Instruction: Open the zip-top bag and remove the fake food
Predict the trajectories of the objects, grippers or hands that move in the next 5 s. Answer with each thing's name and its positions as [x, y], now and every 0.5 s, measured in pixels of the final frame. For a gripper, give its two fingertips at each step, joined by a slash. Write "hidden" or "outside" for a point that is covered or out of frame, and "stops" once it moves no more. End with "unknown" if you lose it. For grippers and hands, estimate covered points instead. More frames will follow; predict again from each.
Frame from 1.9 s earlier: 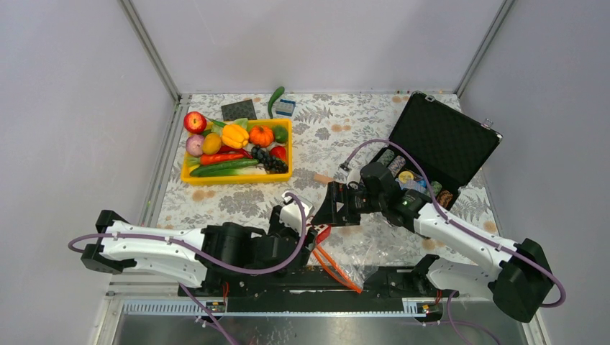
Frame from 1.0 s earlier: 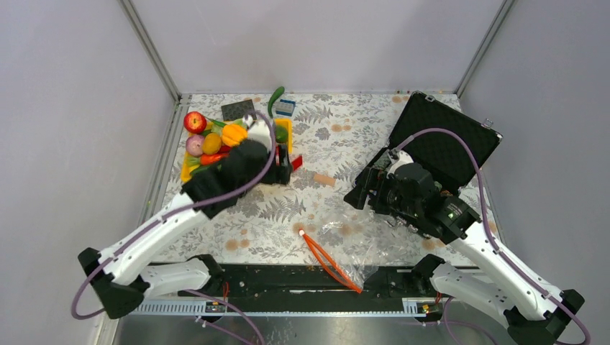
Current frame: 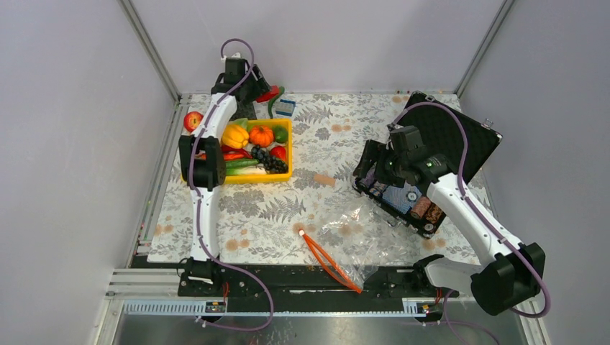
red toy block with white windows: [266, 94] [262, 87] [263, 95] [273, 100] [296, 104] [316, 116] [325, 132] [326, 153] [302, 183] hidden hidden
small curved green cucumber: [274, 100] [274, 100] [276, 100] [286, 101] [309, 107] [329, 116] [339, 129] [344, 135] stops
blue and grey toy block: [285, 108] [285, 108] [285, 108] [290, 110] [308, 117] [327, 125] [341, 138] [352, 147] stops
robot's left gripper: [257, 96]/[270, 88] [254, 91]/[265, 80] [256, 106]/[265, 93] [262, 105]/[271, 93] [286, 108]/[296, 97] [308, 119]/[320, 110] [317, 136]/[331, 130] [318, 157]/[333, 153] [287, 176]/[304, 175] [259, 210]/[277, 209] [251, 215]/[269, 212]
robot's right gripper: [355, 173]/[379, 179] [353, 171]/[377, 178] [353, 171]/[376, 178] [353, 171]/[377, 178] [353, 171]/[377, 178] [354, 171]/[377, 178] [358, 168]/[382, 175] [361, 169]/[385, 176] [359, 165]/[383, 173] [349, 143]/[372, 152] [338, 115]/[361, 122]

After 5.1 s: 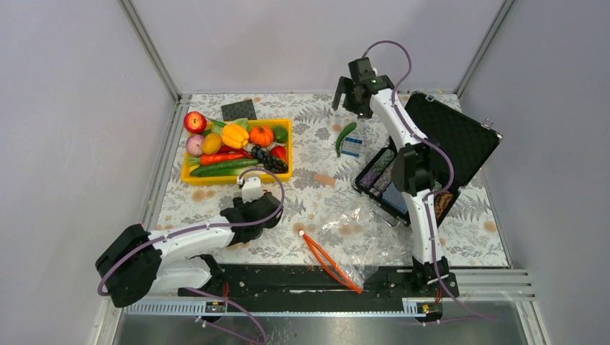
small curved green cucumber: [344, 137] [344, 137] [343, 138] [345, 135] [333, 130] [303, 147] [266, 140] hidden hidden hidden hidden
blue and grey toy block: [352, 147] [352, 147] [352, 147] [369, 145] [375, 145] stops
robot's left gripper: [250, 216]/[268, 212] [244, 219]/[266, 215] [241, 217]/[264, 212] [237, 210]/[260, 203] [235, 183]/[263, 172] [210, 153]/[236, 137] [187, 154]/[217, 140] [183, 157]/[214, 145] [184, 161]/[216, 149] stops
robot's right gripper: [336, 109]/[358, 115] [338, 125]/[357, 130] [341, 132]/[354, 134] [343, 135]/[349, 136] [332, 115]/[338, 116] [290, 143]/[293, 139] [248, 142]/[249, 136] [241, 157]/[240, 151] [250, 155]/[249, 149] [248, 152]/[248, 144] [246, 154]/[246, 142]

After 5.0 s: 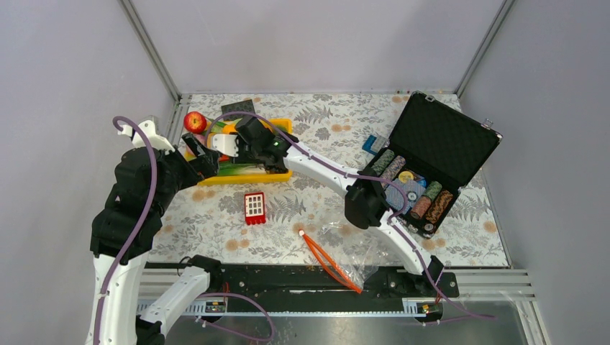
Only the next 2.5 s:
robot's left gripper: [186, 163]/[217, 152] [186, 164]/[218, 152] [188, 164]/[219, 152] [183, 163]/[213, 151] [199, 183]/[227, 172] [203, 188]/[230, 175]
robot's right gripper: [246, 154]/[246, 142] [245, 158]/[245, 140] [242, 168]/[244, 141] [269, 155]/[288, 132] [335, 184]/[361, 172] [355, 196]/[381, 188]

